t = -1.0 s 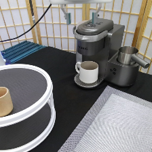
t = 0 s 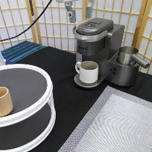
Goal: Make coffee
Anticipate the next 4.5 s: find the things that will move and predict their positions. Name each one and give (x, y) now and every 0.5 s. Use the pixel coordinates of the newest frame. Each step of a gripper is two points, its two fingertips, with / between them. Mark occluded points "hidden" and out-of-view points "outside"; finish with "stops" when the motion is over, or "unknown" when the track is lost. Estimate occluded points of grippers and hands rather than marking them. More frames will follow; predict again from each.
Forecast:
robot gripper: (73, 22)/(89, 18) (75, 24)/(88, 19) (76, 27)/(87, 21) (78, 31)/(88, 25) (78, 32)/(89, 26) (77, 32)/(88, 26) (72, 19)/(83, 14) (60, 23)/(74, 15) (51, 42)/(66, 32) (52, 42)/(67, 33)

